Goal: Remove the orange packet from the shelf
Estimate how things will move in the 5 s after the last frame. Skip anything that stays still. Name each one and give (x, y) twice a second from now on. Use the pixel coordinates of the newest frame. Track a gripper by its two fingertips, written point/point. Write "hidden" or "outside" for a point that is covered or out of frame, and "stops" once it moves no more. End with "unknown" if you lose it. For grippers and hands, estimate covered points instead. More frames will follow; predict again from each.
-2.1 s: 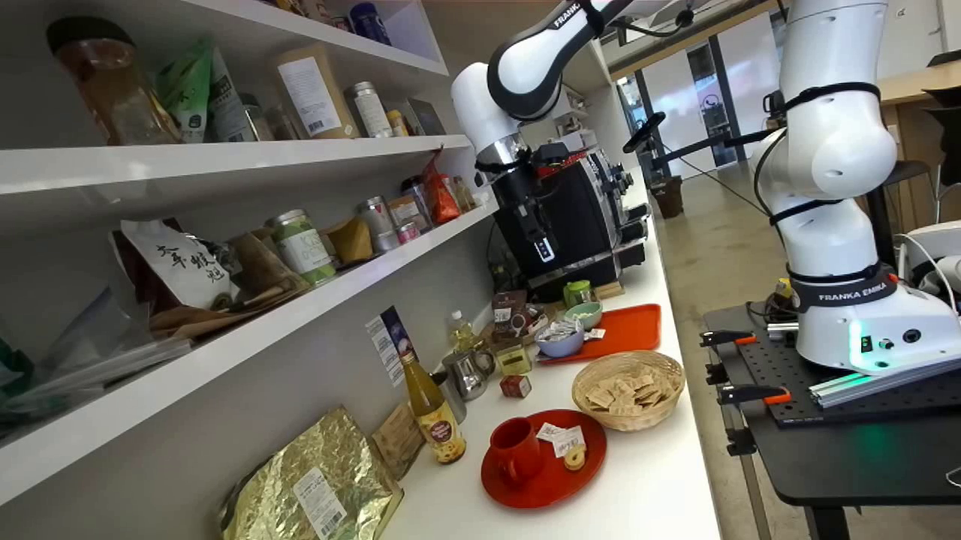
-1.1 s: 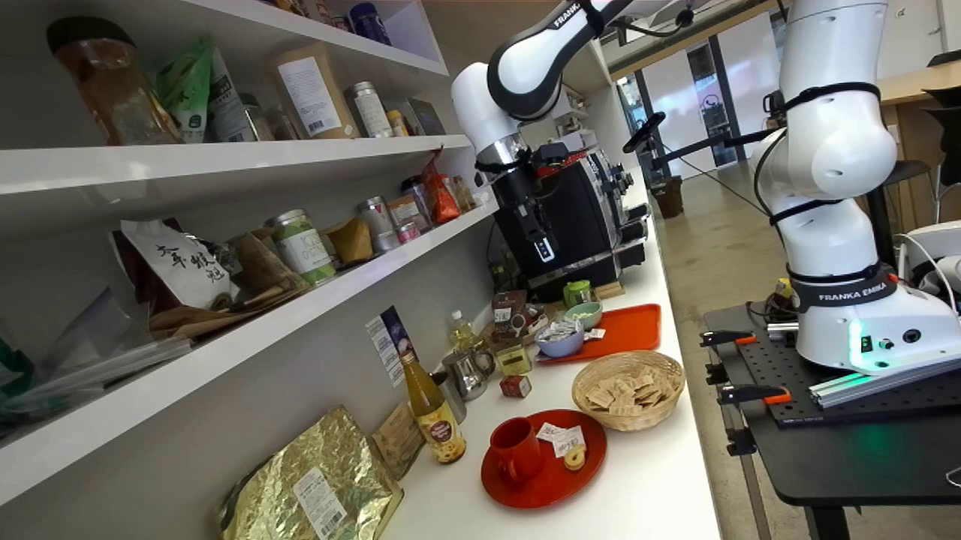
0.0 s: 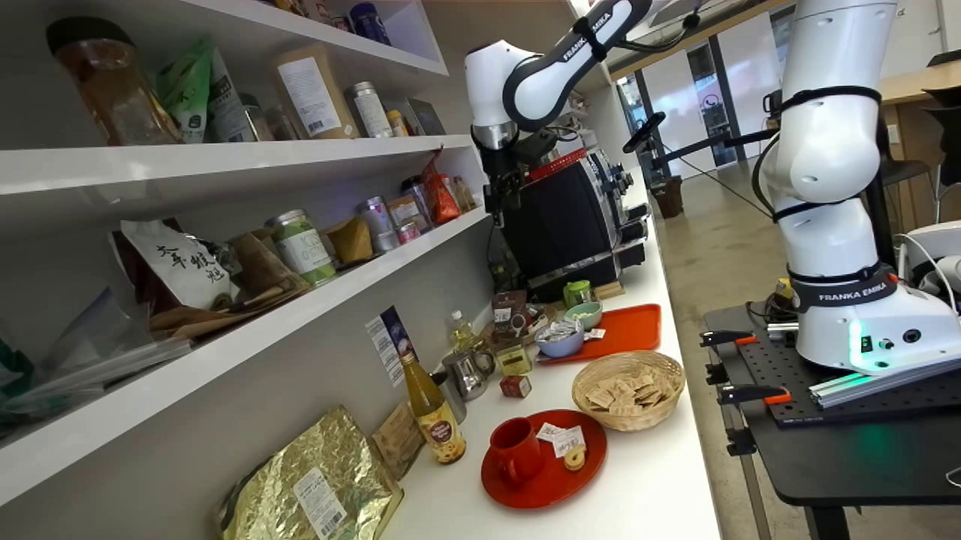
gripper: (515, 209)/(500, 227) (509, 186)/(485, 201) (484, 181)/(457, 189) (464, 173)/(437, 180) (455, 172)/(429, 181) (458, 178)/(434, 189) (462, 188)/(438, 200) (460, 184)/(435, 196) (454, 186)/(430, 196) (452, 190)/(434, 198) (445, 195)/(440, 197)

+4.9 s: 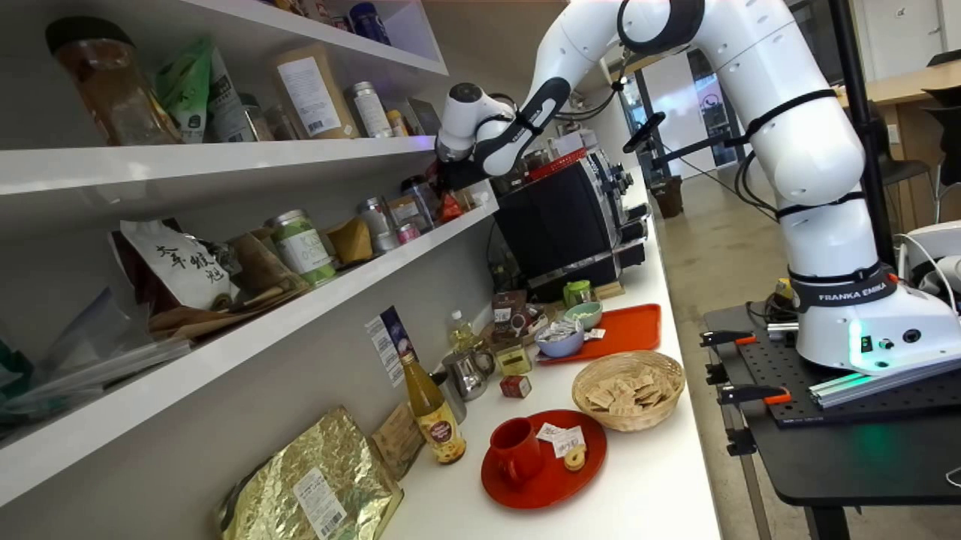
orange Tim Hortons packet: (443, 191) (447, 189) (458, 180) (457, 188) (447, 220) (454, 292) (476, 362) (471, 417) (455, 466) (445, 504) (450, 516)
gripper: (446, 195)/(440, 197) (441, 196)/(440, 197) (459, 188)/(458, 188) (470, 183)/(469, 184) (454, 229)/(453, 229) (470, 300)/(470, 300) (502, 373)/(502, 374) (518, 439)/(519, 441) (475, 478)/(476, 479) (471, 535)/(472, 536) outside

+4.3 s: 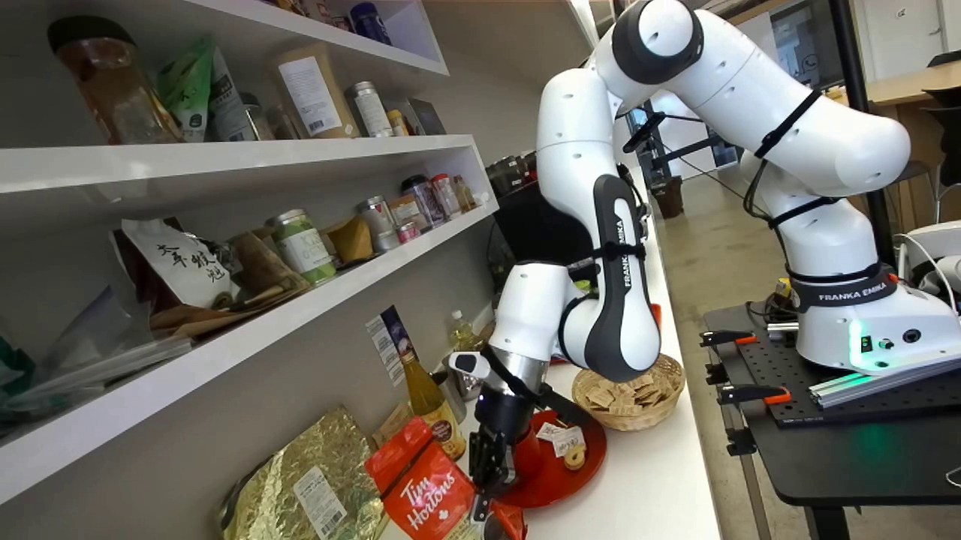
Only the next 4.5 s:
orange Tim Hortons packet: (443, 499) (449, 512) (454, 525) (458, 523) stops
gripper: (473, 518)/(474, 519) outside outside outside (496, 522)/outside (538, 451)/(576, 475) (555, 414)/(586, 424) (515, 312)/(528, 311) (541, 279)/(556, 268) (552, 259)/(568, 243)

